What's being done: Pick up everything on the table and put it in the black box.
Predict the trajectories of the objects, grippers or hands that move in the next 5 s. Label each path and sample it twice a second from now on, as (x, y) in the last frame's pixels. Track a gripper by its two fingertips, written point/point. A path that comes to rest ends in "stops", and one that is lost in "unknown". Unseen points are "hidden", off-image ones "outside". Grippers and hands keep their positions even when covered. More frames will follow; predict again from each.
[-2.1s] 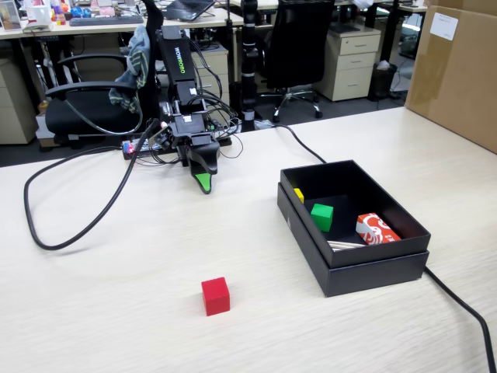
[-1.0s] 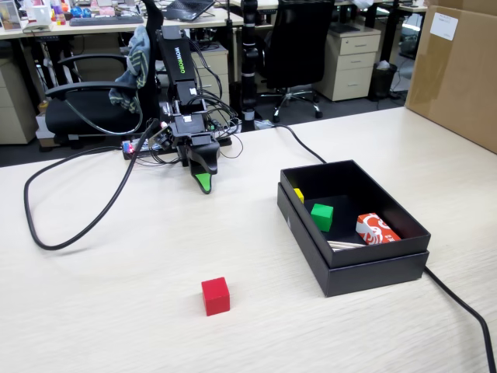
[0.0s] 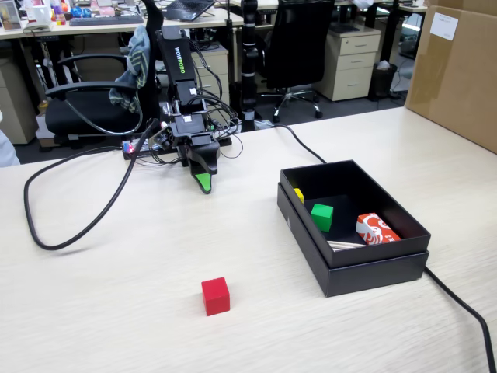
red cube: (216, 296) (216, 296) (216, 296) (216, 296) (216, 296) (216, 296) (215, 296) (214, 295) (213, 294) (210, 286) (213, 265)
black robot gripper: (207, 193)/(214, 173) (206, 189)/(212, 178) (204, 186)/(211, 182) (207, 227)/(216, 231) (208, 264)/(218, 276) (209, 279)/(219, 293) (209, 282)/(220, 296) (208, 279)/(219, 293) (208, 279)/(219, 294) (208, 281)/(218, 295) (213, 265)/(222, 278)

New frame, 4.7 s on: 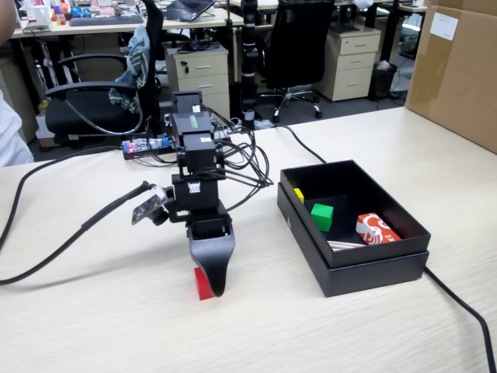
red cube: (208, 282) (216, 254) (225, 225) (267, 178) (325, 154) (330, 194) (331, 206) stops
black robot gripper: (208, 281)/(218, 295) (216, 254)/(225, 267) (224, 228)/(232, 239) (263, 182)/(277, 189) (318, 154)/(342, 154) (321, 189)/(350, 180) (318, 180)/(356, 174) (239, 139)/(258, 123) (201, 167)/(204, 161) (200, 192)/(200, 171) (202, 195)/(204, 171)

